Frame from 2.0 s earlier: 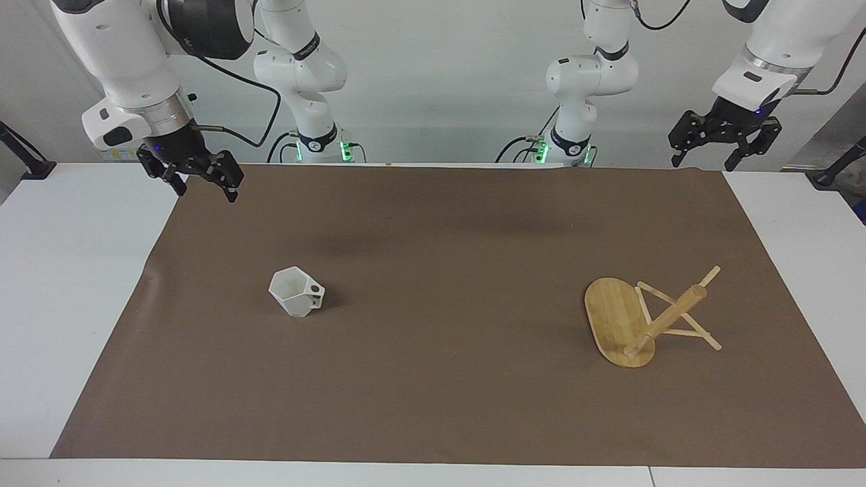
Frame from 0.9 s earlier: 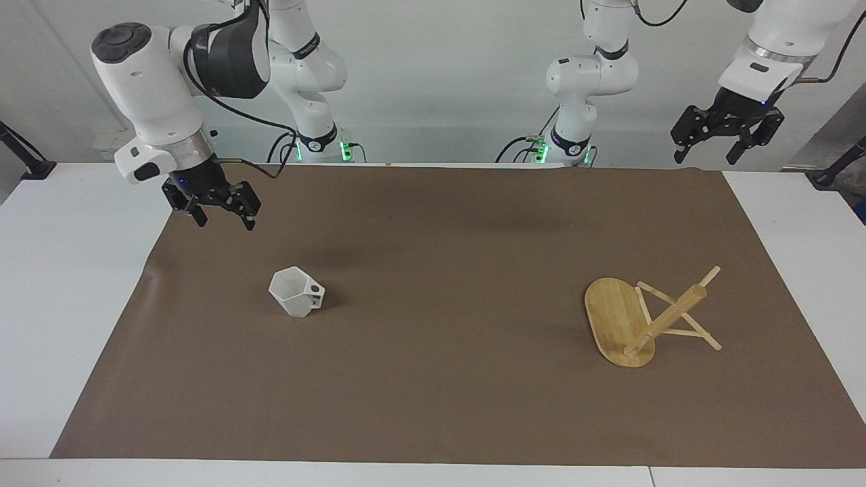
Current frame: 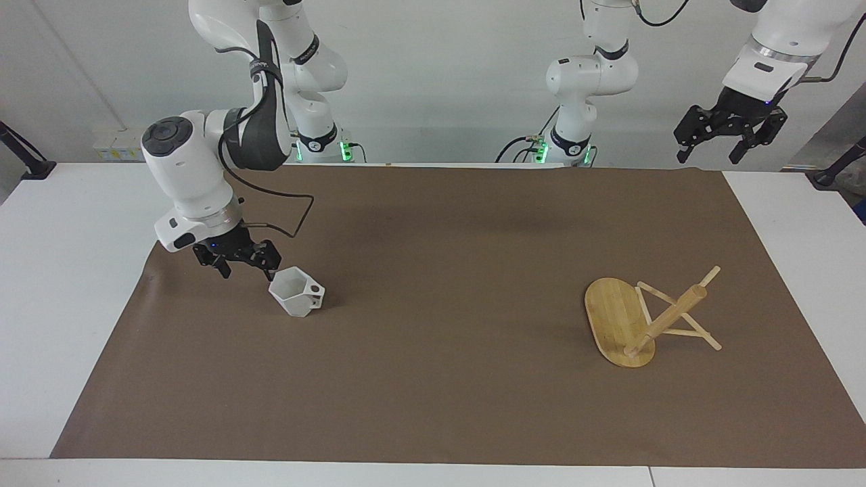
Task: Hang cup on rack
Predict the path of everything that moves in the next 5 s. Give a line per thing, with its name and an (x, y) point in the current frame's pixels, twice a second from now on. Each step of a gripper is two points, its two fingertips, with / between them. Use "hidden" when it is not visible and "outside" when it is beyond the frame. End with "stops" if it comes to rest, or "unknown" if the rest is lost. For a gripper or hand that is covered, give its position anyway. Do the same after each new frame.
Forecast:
white hexagonal cup: (296, 291) (296, 291) (296, 291) (296, 291) (296, 291) (296, 291) (295, 293) (293, 283) (313, 256) (404, 204) (457, 175)
robot's left gripper: (684, 158)/(733, 158) (684, 158)/(733, 158) (684, 158)/(733, 158) (684, 158)/(733, 158) (684, 158)/(734, 158) (684, 158)/(734, 158) (684, 158)/(734, 158) (684, 158)/(733, 158) (685, 158)/(734, 158) (661, 153)/(708, 163) (635, 155)/(678, 178)
robot's right gripper: (230, 275)/(271, 278) (244, 281)/(283, 283) (244, 284)/(283, 288) (248, 287)/(286, 290) (257, 290)/(284, 293) (274, 293)/(278, 293) (274, 293)/(276, 294) (269, 277)/(271, 277) (306, 240)/(308, 240) (382, 204)/(384, 203) (446, 174)/(448, 172)

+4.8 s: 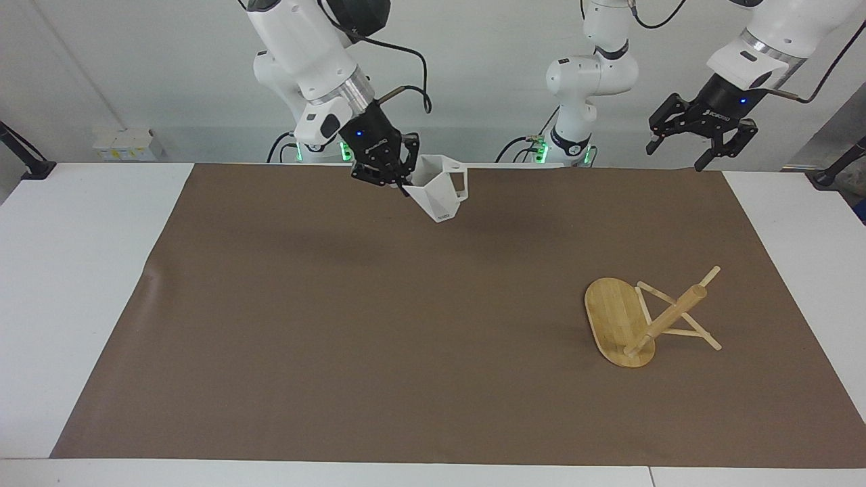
white hexagonal cup: (436, 187) (485, 160) (514, 158) (537, 159) (545, 158) (547, 160) (549, 160) (555, 159) stops
robot's left gripper: (644, 152)/(688, 170) (626, 156)/(667, 185) (604, 152)/(636, 188) (593, 151)/(617, 188) (574, 146)/(594, 182) (563, 149)/(583, 184) (557, 156)/(577, 193) (551, 155)/(571, 193) (546, 154)/(565, 192) stops
robot's right gripper: (424, 185)/(426, 184) (462, 164)/(464, 163) (495, 173)/(497, 172) (514, 172)/(516, 171) (519, 173)/(521, 171) (519, 174)/(521, 172) (520, 174)/(521, 172) (526, 172)/(528, 171) (527, 172)/(529, 171) stops

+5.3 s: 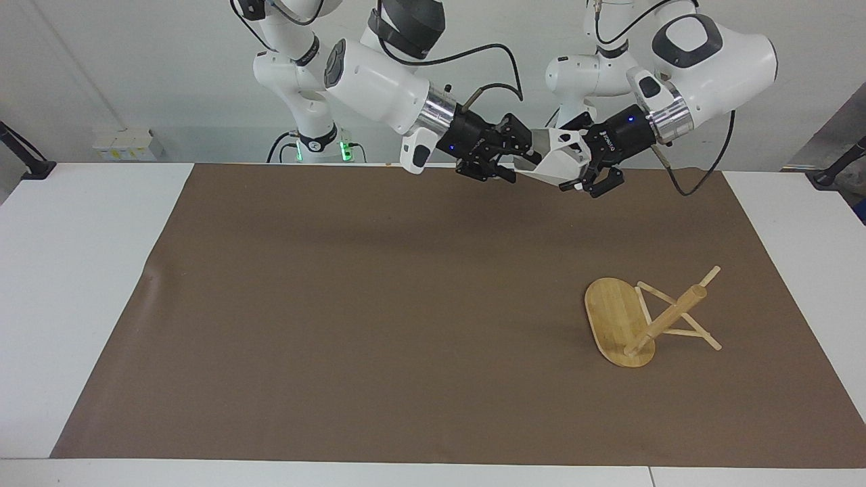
white hexagonal cup: (555, 157) (556, 159) (581, 202) (586, 226) (590, 252) (602, 274) (606, 283) (611, 293) (625, 296) (641, 301) (646, 303)
robot's left gripper: (545, 160)/(559, 190) (557, 169)/(574, 199) (573, 198)/(598, 225) (574, 220)/(602, 241) (573, 239)/(603, 255) (578, 262)/(609, 274) (583, 275)/(614, 286) (586, 282)/(617, 292) (601, 286)/(632, 294) (611, 290)/(639, 296) (613, 292)/(640, 296)
robot's right gripper: (515, 178)/(539, 161) (505, 181)/(540, 156) (444, 225)/(483, 206) (341, 267)/(373, 259) (256, 277)/(291, 281) (229, 259)/(272, 267) (212, 244)/(256, 252) (204, 215)/(249, 223) (190, 190)/(236, 199) (164, 187)/(209, 197) (162, 191)/(210, 196)

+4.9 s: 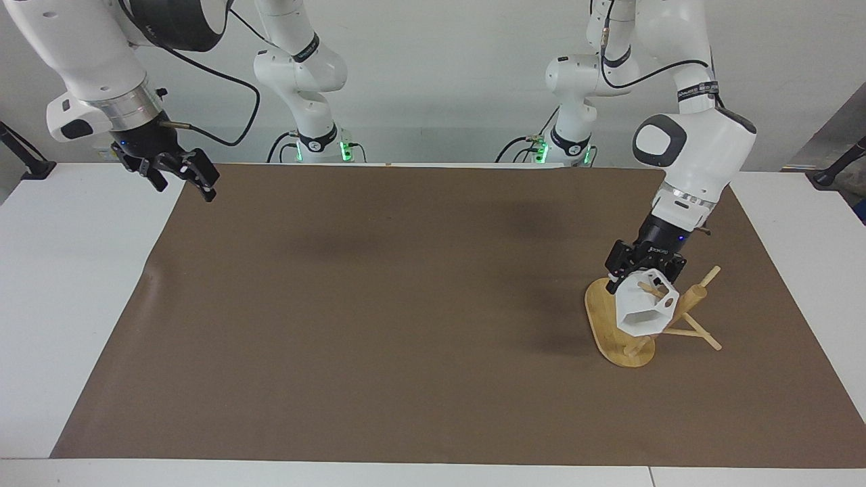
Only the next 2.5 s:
robot's left gripper: (613, 292)/(640, 296) (618, 290)/(654, 295) (636, 265)/(679, 271) (654, 212)/(700, 218) (674, 184)/(723, 187) (668, 187)/(718, 189)

